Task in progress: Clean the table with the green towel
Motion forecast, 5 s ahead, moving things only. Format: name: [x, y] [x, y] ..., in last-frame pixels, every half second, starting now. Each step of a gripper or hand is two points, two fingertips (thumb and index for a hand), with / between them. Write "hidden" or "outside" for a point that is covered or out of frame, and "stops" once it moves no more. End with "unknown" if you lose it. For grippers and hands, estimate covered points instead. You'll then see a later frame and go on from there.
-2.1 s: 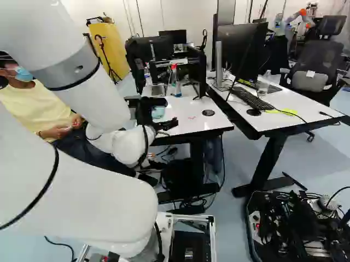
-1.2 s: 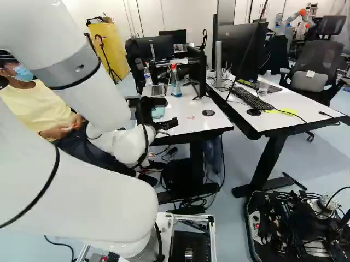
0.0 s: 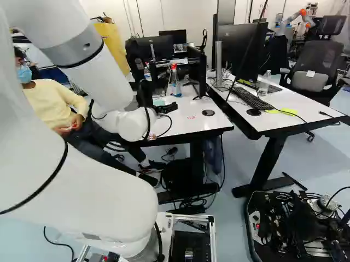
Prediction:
human hand on the left: [69, 127]/[72, 129] outside outside outside outside outside [61, 133]/[64, 137] [62, 133]/[66, 137] [63, 135]/[65, 141] [63, 138]/[64, 145] [64, 139]/[65, 146]
robot's right gripper: [151, 105]/[175, 105] [150, 102]/[172, 101] [148, 99]/[170, 98] [146, 98]/[167, 97] [144, 98]/[164, 97] [145, 99]/[164, 98] [145, 100]/[164, 99] [147, 98]/[165, 98] [146, 101]/[164, 100] [146, 104]/[164, 104] [145, 107]/[163, 105]

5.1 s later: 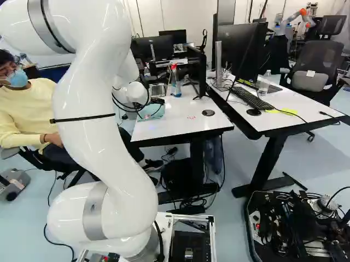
human hand on the right: outside outside outside outside outside outside outside [112, 133]/[115, 138] [113, 137]/[117, 141] stops
robot's right gripper: [145, 107]/[163, 105] [145, 110]/[163, 107] [145, 110]/[162, 107] [152, 109]/[157, 109] [153, 109]/[155, 109] [152, 105]/[155, 105] [151, 101]/[154, 101] [151, 99]/[153, 99] [151, 98]/[154, 97] [153, 97]/[156, 97] [157, 100]/[159, 100]

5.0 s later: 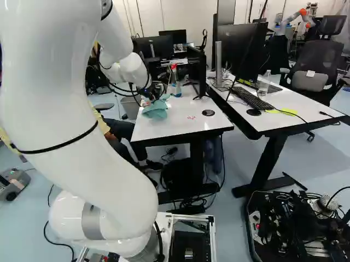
green towel: [156, 109] [158, 111] [160, 113] [163, 113] [166, 114] [169, 114] [171, 115] [172, 117] stops
human hand on the left: outside outside outside [97, 142]/[93, 149] [93, 146]/[90, 152] [90, 149]/[88, 154] outside [96, 146]/[96, 151] outside outside outside
human hand on the right: [112, 139]/[118, 142] [109, 130]/[114, 135] [107, 122]/[110, 128] [108, 116]/[111, 122] [106, 118]/[109, 124] [104, 121]/[107, 127] [103, 122]/[108, 128] [105, 123]/[110, 129] [105, 125]/[111, 131] [106, 128]/[111, 133] [107, 129]/[111, 135]
robot's right gripper: [157, 100]/[159, 100] [159, 102]/[162, 102] [160, 104]/[163, 104] [163, 105]/[166, 105] [167, 103]/[170, 103] [172, 106]/[175, 105] [173, 105]/[176, 105] [174, 107]/[177, 107] [175, 107]/[178, 107] [175, 110]/[178, 110] [176, 114]/[178, 114]

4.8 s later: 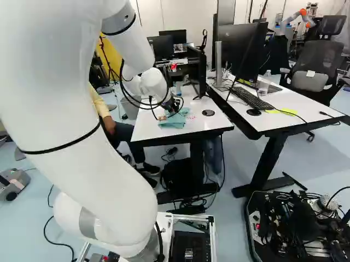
green towel: [173, 118] [174, 119] [173, 119] [174, 120] [176, 121] [182, 123] [190, 122] [191, 118] [186, 117] [180, 119] [176, 121]
robot's right gripper: [175, 113]/[178, 113] [176, 114]/[178, 114] [175, 116]/[178, 116] [175, 118]/[178, 118] [177, 120]/[180, 120] [185, 121]/[187, 122] [193, 120]/[196, 120] [193, 115]/[196, 116] [186, 114]/[189, 114] [179, 115]/[182, 115] [174, 118]/[177, 118]

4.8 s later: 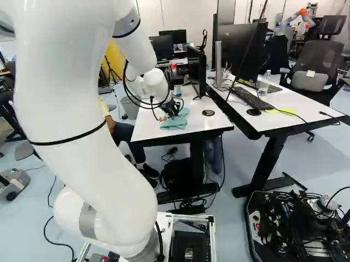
green towel: [176, 120] [178, 122] [184, 121] [187, 119] [187, 116] [182, 116] [180, 116] [179, 117] [179, 117] [177, 119] [173, 122]
robot's right gripper: [175, 117]/[178, 117] [178, 119]/[181, 119] [187, 119]/[190, 119] [191, 116]/[194, 116] [188, 112]/[190, 112] [181, 112]/[184, 112] [180, 115]/[183, 115] [181, 115]/[183, 115] [180, 112]/[183, 112] [177, 110]/[180, 110] [173, 112]/[176, 112]

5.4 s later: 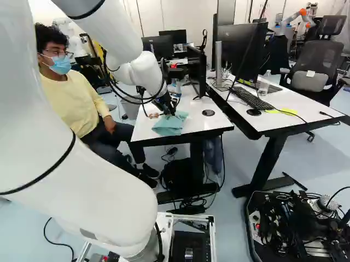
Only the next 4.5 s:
green towel: [170, 124] [170, 124] [170, 122] [165, 116] [159, 112] [153, 108] [148, 107] [147, 108] [149, 113] [149, 113]
robot's right gripper: [172, 116]/[175, 117] [172, 117]/[175, 117] [172, 114]/[175, 114] [167, 108]/[169, 108] [160, 105]/[163, 104] [154, 101]/[157, 101] [148, 100]/[151, 100] [147, 100]/[150, 100] [139, 100]/[157, 98] [138, 100]/[158, 98]

